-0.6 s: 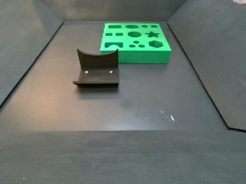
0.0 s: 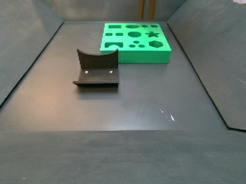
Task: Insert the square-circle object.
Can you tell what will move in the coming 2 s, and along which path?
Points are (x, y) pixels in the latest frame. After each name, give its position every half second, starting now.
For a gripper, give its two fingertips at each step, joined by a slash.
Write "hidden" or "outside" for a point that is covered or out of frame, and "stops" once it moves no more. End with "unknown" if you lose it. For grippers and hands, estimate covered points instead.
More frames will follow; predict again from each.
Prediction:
brown two-pronged square-circle peg: (146, 8) (152, 9) (152, 10) stops
robot gripper: outside outside (143, 1)/(163, 1) (143, 6)/(162, 6) (142, 9)/(161, 10)

